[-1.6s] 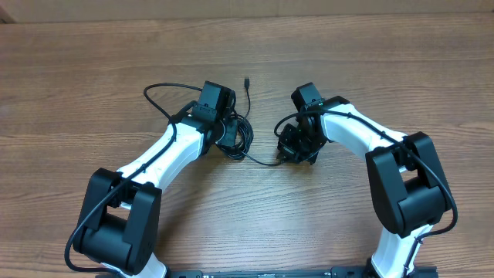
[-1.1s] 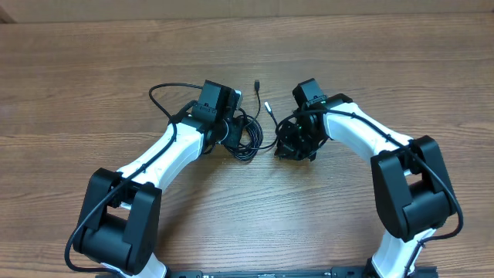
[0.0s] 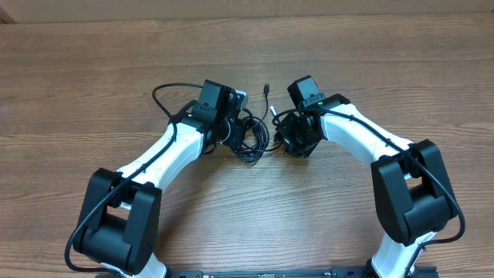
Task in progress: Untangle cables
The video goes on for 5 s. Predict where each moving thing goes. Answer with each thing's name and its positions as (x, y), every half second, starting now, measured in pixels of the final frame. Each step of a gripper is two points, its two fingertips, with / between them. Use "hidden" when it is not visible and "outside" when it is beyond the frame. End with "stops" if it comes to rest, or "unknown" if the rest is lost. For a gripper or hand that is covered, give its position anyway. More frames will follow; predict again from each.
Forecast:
robot's left gripper: (239, 131)/(239, 131) (240, 131)/(241, 131) (244, 130)/(244, 130) (247, 130)/(248, 130) (247, 130)/(248, 130) (244, 128)/(244, 128) (246, 128)/(246, 128) (246, 130)/(247, 130) (250, 135)/(250, 135) stops
robot's right gripper: (278, 142)/(286, 150) (284, 145)/(286, 147) (282, 149)/(282, 149) (282, 140)/(282, 140) (278, 132)/(278, 132) (270, 128)/(270, 128) (263, 122)/(263, 122) (261, 115)/(274, 122) (284, 124)/(288, 126) (283, 134)/(284, 134) (283, 109)/(283, 109)

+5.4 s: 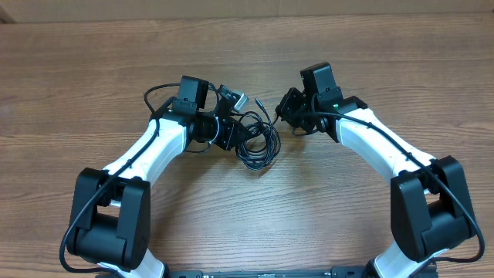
black cable bundle: (259, 141) (259, 141) (260, 142) (261, 142) (265, 143) (268, 146) (269, 149) (267, 145) (257, 131) (251, 126) (261, 146)
robot's left gripper: (250, 135)/(250, 135) (250, 135)/(250, 135) (250, 135)/(250, 135) (252, 136)/(252, 136) (253, 136)/(253, 136) (262, 142)/(262, 142) (262, 142)/(262, 142) (260, 139)/(260, 139) (246, 131)/(247, 131) (234, 125)/(234, 125) (242, 154)/(257, 143)
robot's right gripper: (280, 111)/(280, 111) (302, 119)/(312, 130) (285, 111)/(295, 126) (286, 117)/(286, 117) (283, 95)/(283, 95) (271, 91)/(271, 91) (272, 94)/(289, 105) (287, 107)/(313, 122) (299, 122)/(330, 140) (295, 122)/(326, 141) (296, 128)/(327, 146)

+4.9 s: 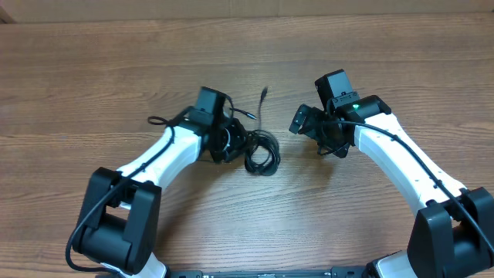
black cable bundle: (261, 147) (261, 145) (261, 144) (261, 144) (252, 145) (240, 146) stops
robot's left gripper: (244, 151)/(254, 143) (221, 150)/(250, 137) (228, 133)/(256, 122) (228, 122)/(254, 112) (240, 120)/(250, 116) (243, 121)/(243, 121) (242, 130)/(256, 130) (220, 124)/(244, 124) (194, 134)/(214, 132) (209, 140)/(217, 141) (219, 143)/(224, 144)
robot's right gripper: (296, 127)/(327, 146) (296, 130)/(327, 148) (285, 136)/(315, 154) (272, 142)/(296, 155) (277, 147)/(289, 155) (273, 153)/(275, 154) (274, 141)/(280, 145) (271, 135)/(277, 140) (268, 124)/(274, 130) (266, 121)/(274, 128) (265, 120)/(273, 127)

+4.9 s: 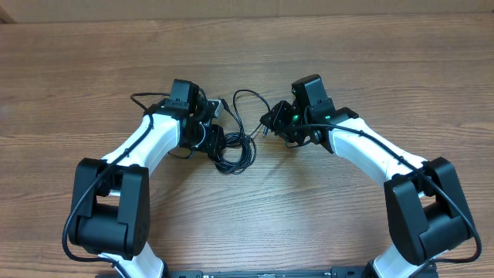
black cable bundle: (236, 147) (236, 147) (237, 144) (243, 150) (247, 154) stops
robot's left gripper: (214, 144)/(225, 145) (216, 142)/(222, 143) (221, 143)/(222, 144) (233, 147)/(233, 147) (235, 152)/(235, 152) stops
robot's right gripper: (265, 120)/(273, 127) (264, 121)/(272, 127) (259, 122)/(270, 130) (251, 124)/(266, 133) (250, 125)/(268, 136) (246, 128)/(265, 137) (240, 124)/(255, 129) (241, 126)/(252, 128) (253, 117)/(253, 117) (251, 116)/(258, 118) (251, 121)/(259, 124)

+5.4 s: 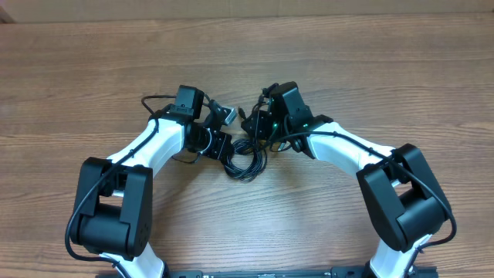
robot's left gripper: (232, 151)/(232, 151) (236, 152)/(236, 152) (237, 152)/(237, 152) (233, 152)/(233, 152) (232, 161)/(232, 161) (233, 162)/(234, 162) (234, 162)/(234, 162) (235, 162)/(235, 162) (235, 162)/(235, 162) (235, 159)/(235, 159) (231, 153)/(231, 153)
robot's right gripper: (244, 125)/(252, 127) (249, 123)/(256, 124) (250, 113)/(251, 113) (253, 104)/(258, 105) (270, 116)/(281, 119) (260, 130)/(275, 135) (257, 133)/(272, 139) (245, 128)/(258, 132) (242, 139)/(248, 140) (250, 130)/(250, 130) (252, 118)/(252, 118)

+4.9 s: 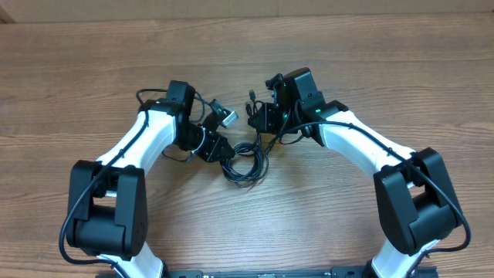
black cable bundle: (247, 155) (246, 141) (242, 155) (239, 153) (235, 154) (231, 154) (228, 158) stops
robot's left gripper: (232, 154)/(232, 154) (230, 148)/(230, 149) (230, 147)/(230, 148) (228, 144)/(228, 144) (228, 144)/(228, 144) (228, 140)/(228, 140) (225, 139)/(225, 139) (223, 140)/(224, 140) (217, 140)/(227, 141) (222, 143)/(236, 147) (223, 144)/(226, 145)
robot's right gripper: (252, 121)/(252, 121) (254, 98)/(254, 98) (266, 124)/(266, 124) (265, 131)/(265, 131) (253, 139)/(253, 139) (246, 145)/(246, 145) (242, 150)/(242, 150) (244, 146)/(245, 147) (244, 147)/(244, 147) stops

